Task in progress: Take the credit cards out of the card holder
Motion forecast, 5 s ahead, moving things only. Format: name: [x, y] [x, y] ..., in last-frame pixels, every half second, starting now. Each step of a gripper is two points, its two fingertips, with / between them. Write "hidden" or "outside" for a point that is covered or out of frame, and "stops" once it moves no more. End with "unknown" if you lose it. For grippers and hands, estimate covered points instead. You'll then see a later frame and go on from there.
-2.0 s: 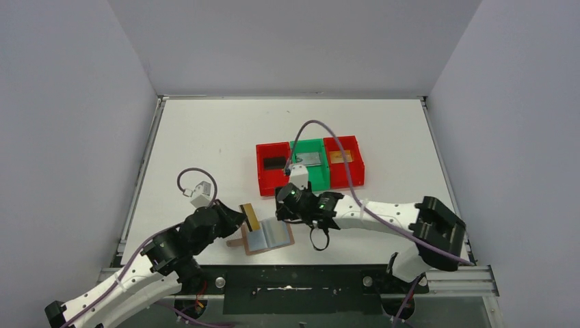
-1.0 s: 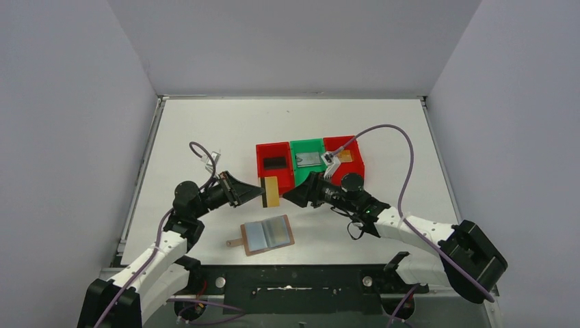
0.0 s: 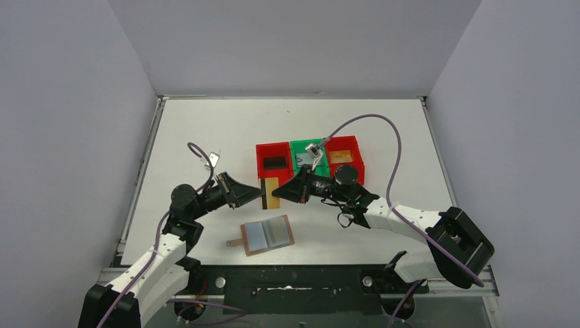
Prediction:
gold card with black stripe: [270, 193] [298, 174] hidden hidden hidden hidden hidden hidden hidden hidden [341, 157]
left gripper: [264, 190]/[264, 193] [262, 191]/[262, 194] [253, 187]/[252, 191] [242, 184]/[240, 189] [238, 185]/[235, 190] stops
right gripper: [272, 192]/[272, 195] [298, 175]/[299, 178] [325, 165]/[326, 168] [339, 161]/[341, 164] [340, 158]/[341, 162] [338, 157]/[339, 161] [336, 156]/[337, 160] [337, 155]/[337, 161] [337, 151]/[336, 161] [337, 141]/[333, 161] [331, 139]/[325, 167]

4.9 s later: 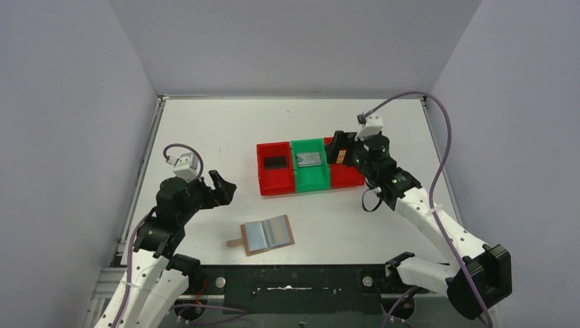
left gripper: [237, 185]/[234, 190] [247, 205]/[244, 209] [252, 219]/[250, 223] [251, 224]/[248, 228] stops
right gripper: [336, 133]/[330, 161] [302, 174]/[298, 202] [281, 202]/[278, 228] [277, 209]/[276, 230] [273, 216]/[273, 231] [265, 221]/[268, 233] [261, 223]/[265, 234] stops

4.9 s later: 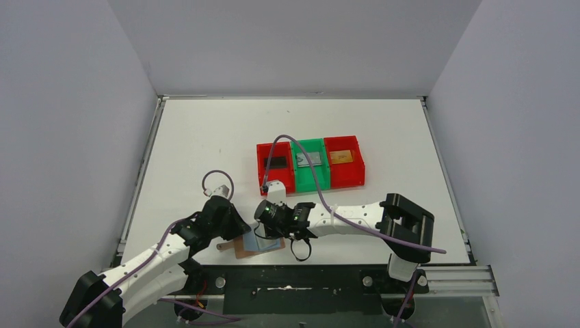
brown card holder with clear sleeves: [258, 239] [258, 239] [257, 239] [257, 240] [257, 240] [262, 239] [274, 238] stops
gold card with black stripe: hidden hidden hidden hidden [245, 241] [251, 241] [263, 236] hidden hidden hidden hidden
left gripper: [250, 227]/[248, 231] [250, 227]/[248, 231] [250, 226]/[248, 230] [242, 219]/[240, 224] [233, 213]/[231, 218] [245, 229]/[243, 233] [257, 221]/[254, 225] [229, 200]/[227, 208] [222, 202]/[222, 210] stops
right gripper: [256, 223]/[263, 235] [258, 221]/[261, 234] [256, 221]/[256, 235] [247, 225]/[245, 239] [246, 227]/[244, 241] [268, 220]/[266, 233] [270, 218]/[272, 232] [245, 218]/[247, 236] [243, 223]/[244, 239] [241, 227]/[243, 241] [250, 226]/[252, 241]

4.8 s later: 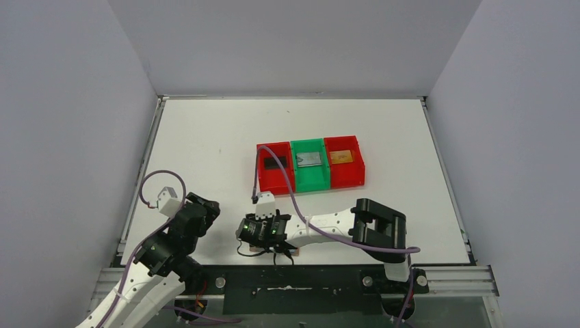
brown card holder with clear sleeves: [274, 239] [278, 237] [283, 236] [287, 234] [288, 233] [289, 232] [290, 229] [290, 226] stops
left gripper: [218, 203]/[219, 212] [228, 203]/[227, 211] [249, 206]/[246, 211] [266, 218]/[263, 223] [277, 229]/[273, 233] [282, 235]/[278, 239] [278, 233]/[275, 237] [283, 228]/[280, 234] [289, 221]/[286, 231] [306, 225]/[302, 235] [292, 215]/[286, 223]
right gripper: [242, 227]/[244, 241] [259, 225]/[260, 240] [271, 225]/[273, 240] [275, 226]/[279, 237] [277, 225]/[282, 235] [276, 225]/[283, 234] [275, 223]/[281, 233] [291, 221]/[295, 231] [311, 220]/[311, 229] [315, 218]/[317, 227] [309, 215]/[314, 224]

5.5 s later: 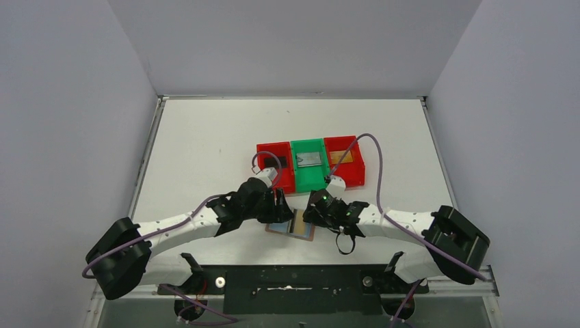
brown card holder with clear sleeves: [291, 223] [283, 225] [279, 226] [279, 226] [279, 227] [281, 228] [278, 227] stops
gold card with black stripe: [301, 223] [292, 226] [288, 225] [287, 225] [287, 226] [288, 226] [286, 224] [282, 226] stops
left gripper: [293, 215]/[288, 221] [293, 218]/[287, 224] [286, 224]/[282, 229] [283, 225]/[280, 230] [280, 225]/[278, 230] [281, 227]/[280, 231] [279, 224]/[278, 227] [275, 226]/[274, 229] stops
right gripper: [304, 216]/[308, 224] [302, 217]/[305, 225] [299, 216]/[302, 224] [297, 216]/[300, 224] [297, 216]/[300, 224] [297, 216]/[300, 224] [296, 216]/[299, 224] [292, 213]/[296, 222] [288, 217]/[293, 225] [284, 221]/[289, 228] [284, 221]/[288, 228]

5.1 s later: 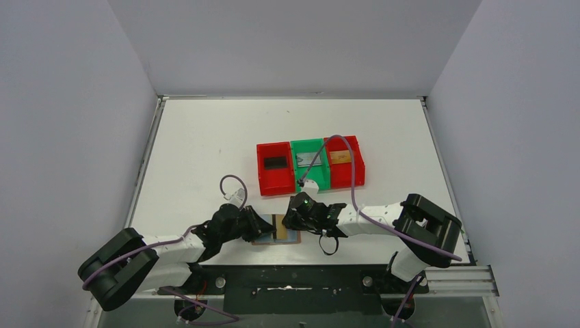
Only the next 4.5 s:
gold card with black stripe: [280, 227] [274, 227] [266, 222] [265, 214] [261, 208] [250, 200] [246, 198] [252, 187] [269, 188] [271, 188]
left gripper: [273, 227]/[273, 229] [268, 227]/[268, 229] [262, 222]/[262, 224] [261, 216]/[261, 218] [256, 210]/[256, 213] [247, 203]/[247, 207] [244, 201]/[244, 204] [247, 189]/[247, 192] [264, 190]/[264, 193] [265, 191]/[265, 194]
right gripper: [284, 221]/[288, 228] [284, 221]/[288, 228] [287, 217]/[291, 225] [298, 196]/[300, 208] [298, 169]/[298, 185] [283, 163]/[282, 180] [274, 165]/[274, 181] [279, 174]/[289, 186] [266, 186]/[285, 196] [269, 188]/[270, 191]

